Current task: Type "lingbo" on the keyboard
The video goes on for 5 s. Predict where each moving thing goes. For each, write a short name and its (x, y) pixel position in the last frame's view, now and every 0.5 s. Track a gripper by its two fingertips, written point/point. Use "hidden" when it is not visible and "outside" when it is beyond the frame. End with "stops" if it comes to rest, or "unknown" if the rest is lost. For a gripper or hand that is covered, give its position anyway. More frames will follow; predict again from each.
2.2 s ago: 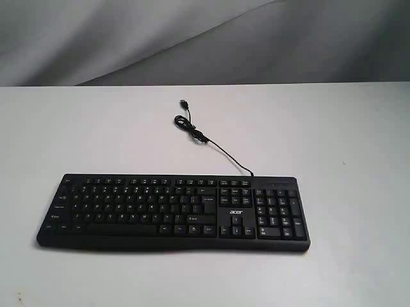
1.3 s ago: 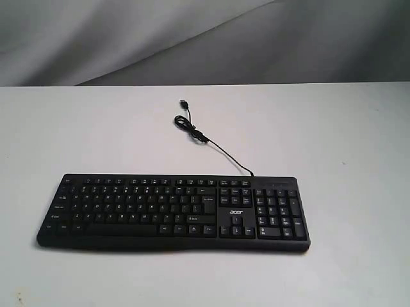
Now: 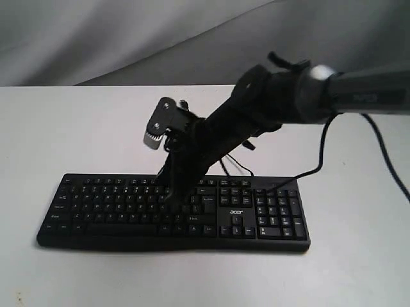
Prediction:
robot's right gripper: (161, 182)/(161, 182) (158, 197)/(158, 197) (156, 206)/(156, 206) (157, 207)/(157, 207) (158, 209)/(158, 209) (152, 191)/(152, 191) (145, 192)/(145, 192) (146, 194)/(146, 194) (147, 198)/(147, 198) (129, 209)/(129, 209) (127, 214)/(127, 214)

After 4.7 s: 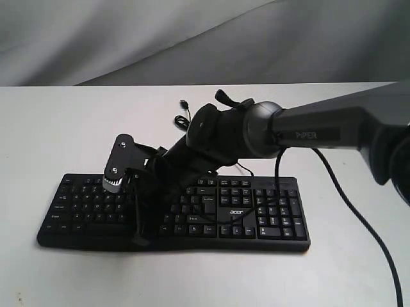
robot's right gripper: (128, 214)/(128, 214) (128, 215)/(128, 215) (122, 201)/(122, 201) (113, 203)/(113, 203) (115, 205)/(115, 205) (116, 208)/(116, 208) (118, 215)/(118, 215) (118, 216)/(118, 216) (152, 189)/(152, 189) (154, 190)/(154, 190) (155, 193)/(155, 193)

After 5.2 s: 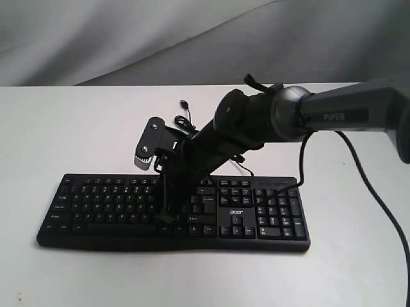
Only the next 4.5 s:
robot's right gripper: (156, 195)/(156, 195) (156, 195)/(156, 195) (155, 186)/(155, 186) (156, 68)/(156, 68) outside outside outside outside outside outside

